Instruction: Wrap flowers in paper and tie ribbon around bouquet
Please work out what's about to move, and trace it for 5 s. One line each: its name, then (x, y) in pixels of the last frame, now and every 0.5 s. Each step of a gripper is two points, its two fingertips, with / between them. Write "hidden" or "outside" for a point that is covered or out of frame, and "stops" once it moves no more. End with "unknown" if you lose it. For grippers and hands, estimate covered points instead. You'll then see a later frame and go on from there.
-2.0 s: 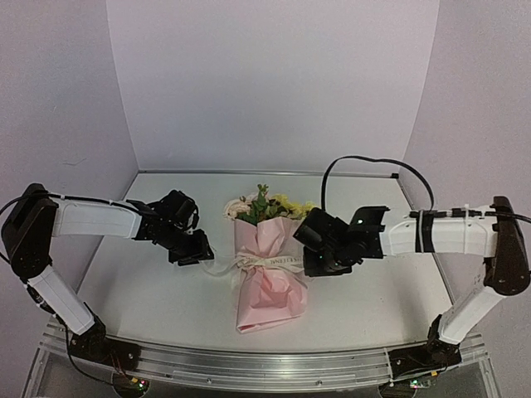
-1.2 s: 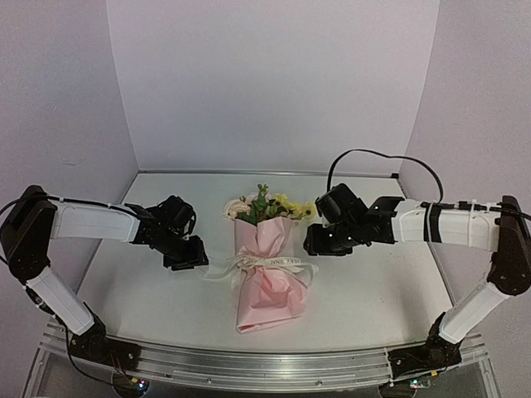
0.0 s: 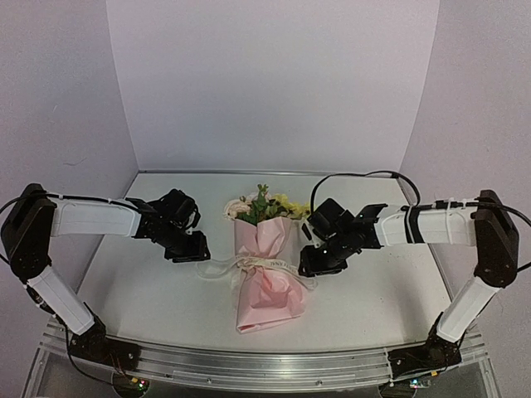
cream printed ribbon: (257, 268) (257, 268) (256, 268) (256, 268) (261, 269) (264, 269) (266, 268) stops
left gripper: (210, 258)/(197, 261) (210, 258)/(197, 261) (212, 257)/(198, 260) (212, 257)/(198, 260) (212, 256)/(198, 259) (216, 266)/(205, 271) (224, 276)/(218, 286) (233, 272)/(231, 285) (234, 270)/(232, 285) (230, 264)/(228, 278) (230, 261)/(225, 273)
right gripper: (299, 272)/(308, 277) (293, 269)/(302, 274) (289, 267)/(296, 271) (290, 264)/(295, 268) (303, 258)/(305, 263) (311, 252)/(312, 257) (313, 251)/(315, 255) (314, 249)/(316, 253) (314, 246)/(315, 250) (315, 245)/(317, 249) (321, 242)/(322, 246)

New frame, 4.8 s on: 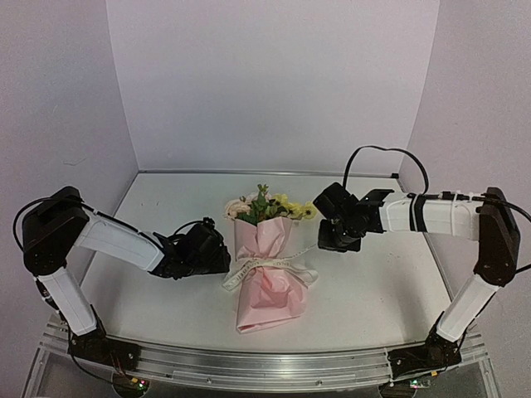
left gripper: (231, 259)/(228, 271) (229, 265)/(221, 277) (232, 269)/(218, 279) (241, 271)/(230, 283) (234, 271)/(231, 275) (235, 240)/(232, 244) (230, 243)/(228, 246) (230, 243)/(228, 246) (229, 243)/(227, 247) (226, 244)/(224, 247) (220, 243)/(218, 246)
right gripper: (318, 244)/(319, 248) (325, 240)/(327, 244) (329, 238)/(331, 242) (330, 240)/(333, 245) (331, 240)/(333, 244) (325, 254)/(334, 258) (304, 270)/(308, 279) (303, 274)/(307, 281) (305, 271)/(308, 279) (307, 267)/(310, 275) (307, 260)/(310, 270)

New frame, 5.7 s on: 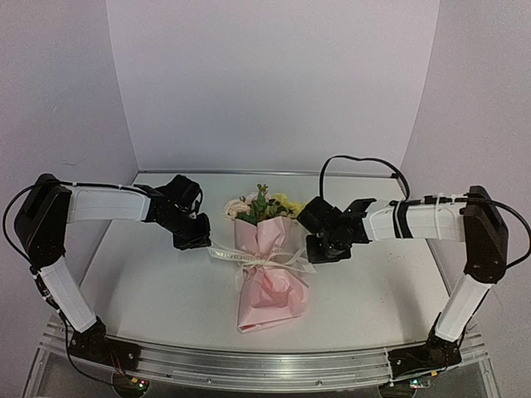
left gripper: (212, 242)/(210, 245) (212, 242)/(210, 245) (212, 242)/(210, 245) (212, 242)/(210, 245) (212, 242)/(210, 245) (211, 243)/(210, 246) (207, 247)/(205, 250) (202, 249)/(200, 252) (196, 247)/(194, 250) (190, 243)/(187, 246) (187, 243)/(179, 249)
right gripper: (307, 252)/(310, 263) (310, 264)/(315, 272) (310, 272)/(318, 279) (307, 273)/(317, 281) (312, 273)/(315, 277) (315, 271)/(317, 275) (317, 272)/(319, 276) (320, 272)/(322, 275) (322, 270)/(324, 273) (321, 268)/(323, 271) (324, 269)/(331, 274)

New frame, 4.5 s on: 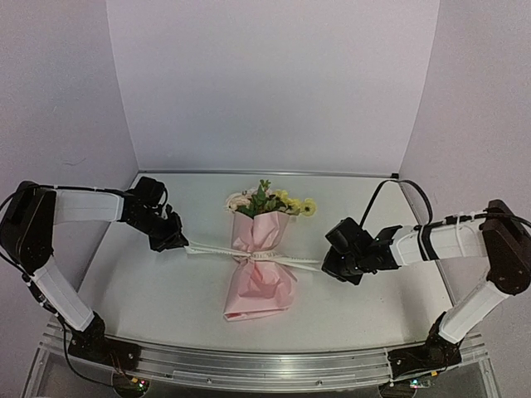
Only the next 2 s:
cream printed ribbon: (254, 256) (256, 259) (258, 262) (258, 266) (258, 267)
left gripper: (189, 243)/(187, 246) (187, 243)/(179, 249) (185, 243)/(171, 251) (187, 219)/(169, 229) (185, 192)/(170, 205)
right gripper: (321, 268)/(323, 271) (325, 270)/(332, 274) (328, 271)/(341, 277) (324, 250)/(333, 258) (330, 213)/(338, 227)

